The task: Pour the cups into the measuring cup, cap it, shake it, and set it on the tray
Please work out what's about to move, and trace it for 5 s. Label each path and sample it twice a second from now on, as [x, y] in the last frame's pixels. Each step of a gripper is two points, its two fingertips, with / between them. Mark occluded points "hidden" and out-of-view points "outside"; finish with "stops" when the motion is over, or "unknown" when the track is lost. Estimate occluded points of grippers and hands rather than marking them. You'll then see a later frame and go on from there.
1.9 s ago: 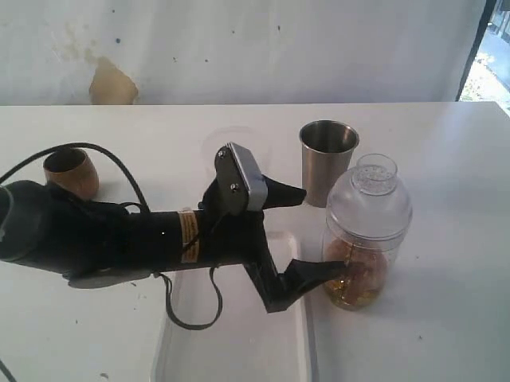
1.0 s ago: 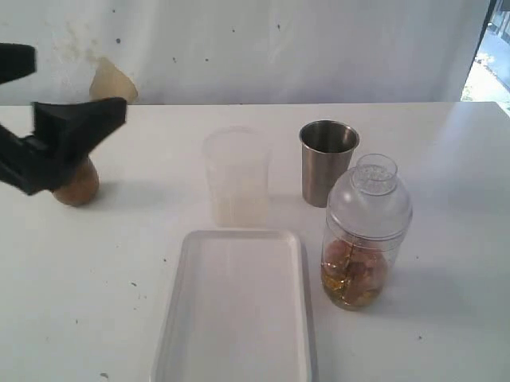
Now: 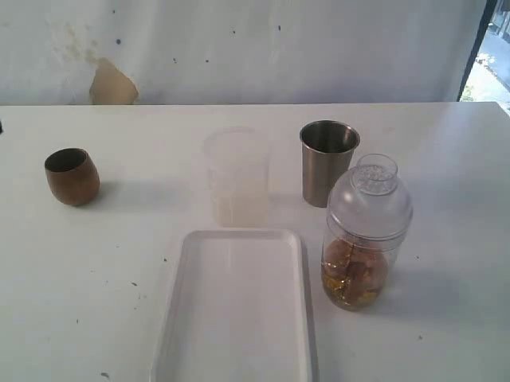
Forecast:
robot's right gripper: outside outside outside outside outside outside outside outside outside [396, 118]/[396, 118] [395, 153]/[395, 153]

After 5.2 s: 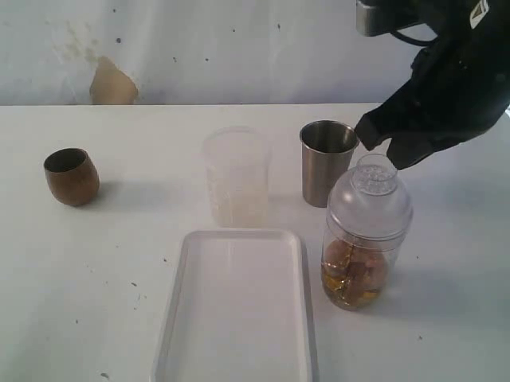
robot's right gripper: [396, 161]/[396, 161] [393, 159]/[393, 159] [390, 170]/[390, 170] [390, 168]/[390, 168] [367, 129]/[367, 129] [374, 167]/[374, 167] [375, 174]/[375, 174] [372, 122]/[378, 119] [361, 61]/[420, 38] [337, 86]/[416, 40] [333, 195]/[409, 152]

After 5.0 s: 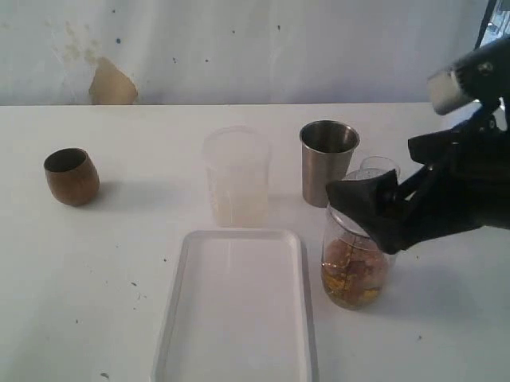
clear plastic shaker: [366, 234] [364, 234] [360, 231] [360, 229] [364, 231] [364, 231] [362, 230] [352, 219] [335, 192] [318, 165] [302, 143]
robot's right gripper: [333, 195]/[409, 152] [343, 288]/[418, 242] [312, 265]/[383, 226] [329, 253]/[404, 217] [322, 248]/[396, 223] [311, 243]/[382, 223] [308, 237]/[379, 218] [309, 232]/[367, 218] [311, 232]/[369, 217] [277, 185]/[338, 166] [265, 162]/[327, 142]

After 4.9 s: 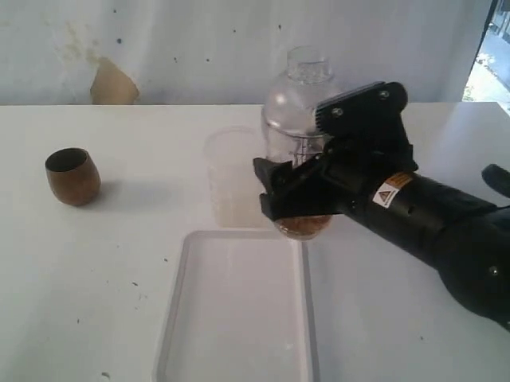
clear plastic shaker: [304, 144] [290, 137] [308, 111] [326, 70] [339, 37] [330, 37] [320, 49] [316, 57] [313, 59] [313, 55] [313, 50]
robot's right gripper: [266, 165]/[329, 143] [253, 156]/[316, 136] [262, 131]/[324, 110] [301, 48]/[361, 21] [316, 61]/[365, 20] [313, 60]/[349, 7] [309, 79]/[332, 23] [312, 81]/[322, 22] [314, 80]/[318, 22] [317, 75]/[313, 18] [318, 71]/[308, 16]

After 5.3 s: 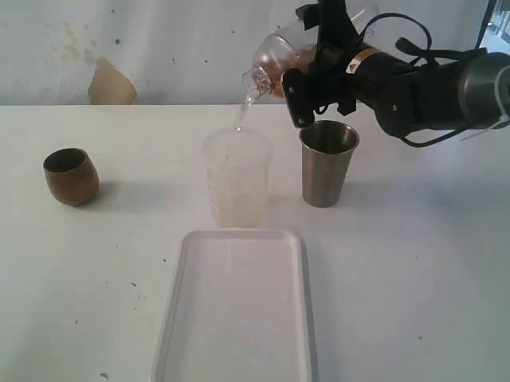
robot's right gripper: [317, 65]/[306, 11] [317, 65]/[305, 11] [317, 63]/[305, 9] [317, 62]/[305, 8] [317, 61]/[305, 7] [317, 61]/[305, 7] [316, 59]/[302, 6] [317, 60]/[302, 7] [320, 60]/[305, 7] [316, 64]/[297, 13] [315, 59]/[294, 10]

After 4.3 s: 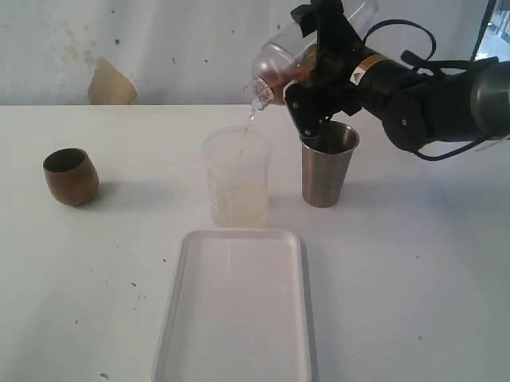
clear plastic shaker: [313, 49] [311, 47] [309, 46] [308, 46] [306, 46] [305, 46] [303, 45] [301, 43] stops
robot's right gripper: [318, 64]/[300, 12] [316, 62]/[295, 13] [315, 59]/[292, 11] [315, 58]/[292, 11] [314, 56]/[285, 14] [314, 56]/[284, 14] [314, 46]/[282, 6] stops

